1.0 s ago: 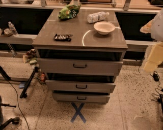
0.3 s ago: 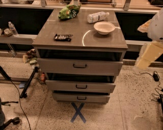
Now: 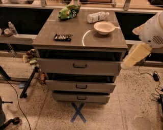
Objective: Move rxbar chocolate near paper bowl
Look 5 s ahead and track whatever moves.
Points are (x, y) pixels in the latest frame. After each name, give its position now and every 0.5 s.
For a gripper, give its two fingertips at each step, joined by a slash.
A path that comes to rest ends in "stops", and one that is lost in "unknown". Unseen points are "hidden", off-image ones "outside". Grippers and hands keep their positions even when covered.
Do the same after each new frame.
robot gripper: (123, 67)/(133, 31) (106, 57)/(123, 29) (99, 52)/(119, 28) (94, 50)/(116, 29) (81, 49)/(104, 30) (70, 48)/(93, 30) (61, 45)/(84, 28) (60, 44)/(83, 29) (56, 42)/(80, 30) (55, 41)/(78, 29) (55, 40)/(75, 29)

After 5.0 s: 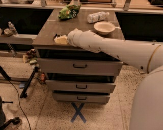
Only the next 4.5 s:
black chocolate rxbar: (63, 38) (64, 37) (65, 36) (74, 32) (84, 32) (92, 34) (97, 36) (99, 37) (101, 38) (101, 38)
robot gripper: (55, 40)/(75, 29) (58, 37)/(70, 31) (59, 36)/(67, 32) (67, 32)/(75, 28) (78, 31)/(86, 28) (86, 33)/(93, 29) (90, 34)/(98, 31) (90, 35)/(107, 29) (89, 37)/(119, 25) (97, 31)/(131, 18)

